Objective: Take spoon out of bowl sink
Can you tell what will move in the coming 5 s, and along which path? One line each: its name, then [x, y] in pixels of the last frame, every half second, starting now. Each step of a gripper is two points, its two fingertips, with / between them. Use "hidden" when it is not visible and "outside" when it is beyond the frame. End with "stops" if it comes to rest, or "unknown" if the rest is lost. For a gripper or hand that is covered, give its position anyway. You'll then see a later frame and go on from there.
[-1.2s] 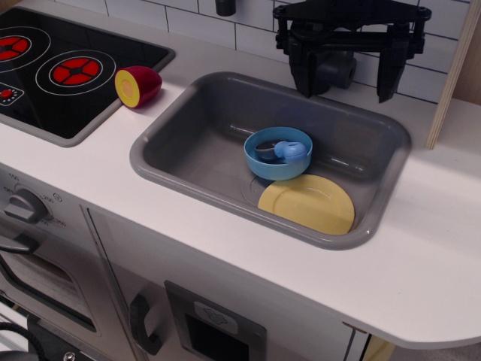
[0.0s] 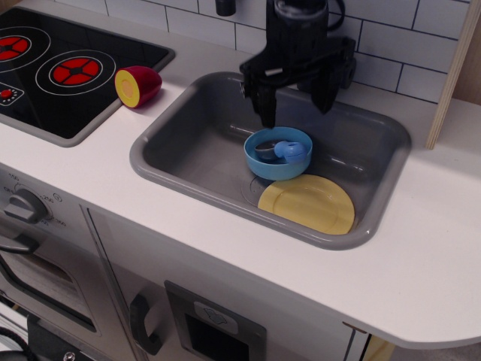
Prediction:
grey spoon with blue handle: [282, 151] [282, 151] [282, 151] [280, 149] [277, 147] [267, 117] [249, 114] [222, 146] [211, 159] [208, 171] [207, 171]
black robot gripper: [268, 126]/[324, 112] [261, 150]/[309, 132] [268, 167]/[314, 148] [279, 165]/[315, 150] [291, 162]/[316, 153] [278, 133]/[304, 122] [257, 130]/[284, 119] [227, 162]/[255, 152] [213, 174]/[242, 167] [181, 180]/[227, 168] [177, 166]/[231, 151]

